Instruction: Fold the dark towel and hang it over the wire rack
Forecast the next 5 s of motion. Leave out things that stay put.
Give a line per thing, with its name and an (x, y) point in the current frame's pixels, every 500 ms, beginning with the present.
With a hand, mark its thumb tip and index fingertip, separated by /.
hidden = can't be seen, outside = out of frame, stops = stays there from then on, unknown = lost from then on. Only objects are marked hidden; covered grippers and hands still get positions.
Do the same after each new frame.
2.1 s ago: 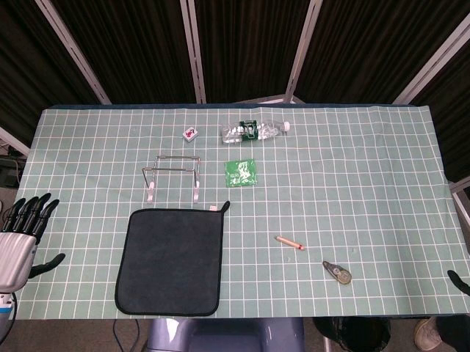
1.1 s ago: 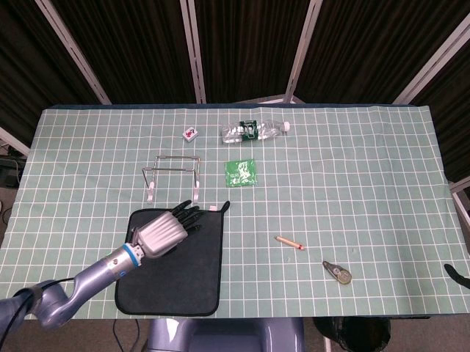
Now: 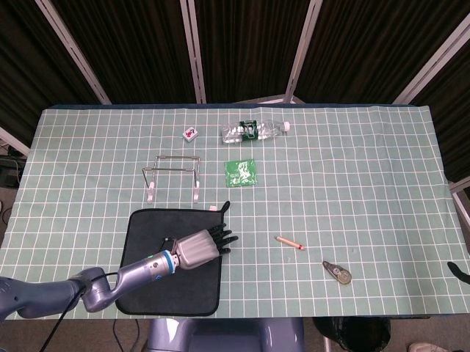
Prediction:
dark gray and blue towel: (171, 262) (171, 262) (171, 262) (171, 262) (171, 262) (170, 263) (166, 262) (158, 262) (151, 262) (149, 262) (147, 261)
left robot hand: (230, 250)/(238, 238) (232, 252)/(240, 239) (230, 250)/(239, 237) (228, 249)/(238, 235) (227, 249)/(238, 234) (222, 249)/(237, 233) (209, 247)/(224, 230) (180, 248)/(195, 230) (158, 250)/(174, 233) (149, 249)/(166, 232) (144, 246)/(160, 229)
right robot hand: (449, 263)/(469, 211) (449, 263)/(469, 212) (449, 264)/(469, 212) (448, 264)/(469, 212) (448, 264)/(469, 212) (448, 265)/(469, 213) (446, 266)/(469, 213) (444, 267)/(466, 213) (442, 268)/(462, 213) stops

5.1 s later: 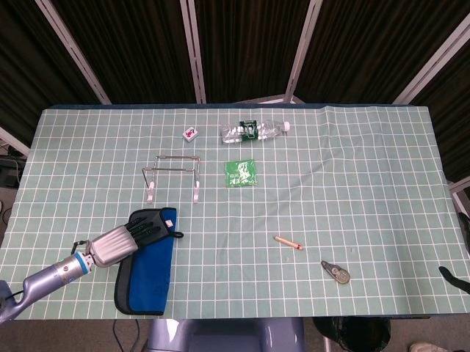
left robot hand: (142, 246)/(159, 229) (135, 248)/(155, 229) (125, 264)/(156, 236) (149, 246)/(173, 225) (187, 224)/(195, 207) (184, 222)/(194, 205) (170, 217)/(181, 197) (133, 232)/(158, 195) (143, 231)/(170, 194) (160, 220)/(174, 199) (163, 217)/(173, 202)

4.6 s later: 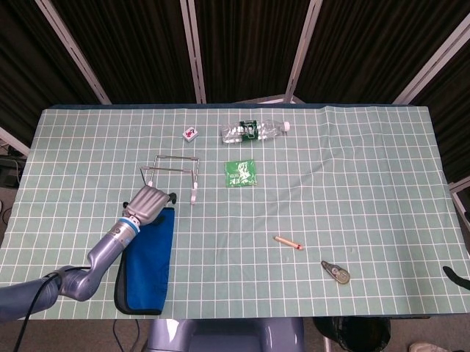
dark gray and blue towel: (145, 260) (145, 260) (145, 260) (145, 260) (145, 260) (145, 261) (147, 257) (152, 245) (153, 211) (153, 178) (161, 166)
left robot hand: (162, 219)/(174, 202) (164, 216)/(173, 202) (162, 218)/(170, 204) (162, 218)/(169, 207) (165, 217)/(170, 209) (164, 216)/(167, 213) (159, 214)/(162, 211) (149, 209)/(153, 204) (136, 190)/(140, 182) (136, 161)/(141, 153) (151, 143)/(156, 132)

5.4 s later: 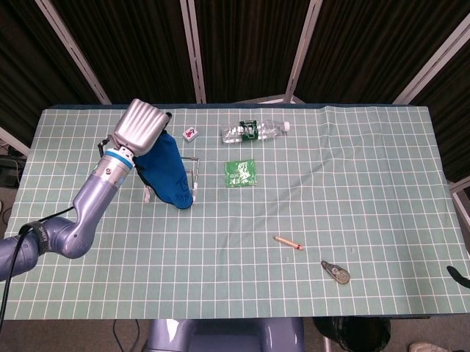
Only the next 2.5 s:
dark gray and blue towel: (164, 166) (167, 164) (167, 165) (169, 170) (168, 183) (168, 183)
left robot hand: (157, 138)/(163, 128) (164, 130)/(170, 121) (164, 132)/(170, 123) (168, 140)/(174, 124) (168, 154)/(177, 106) (139, 168)/(144, 111)

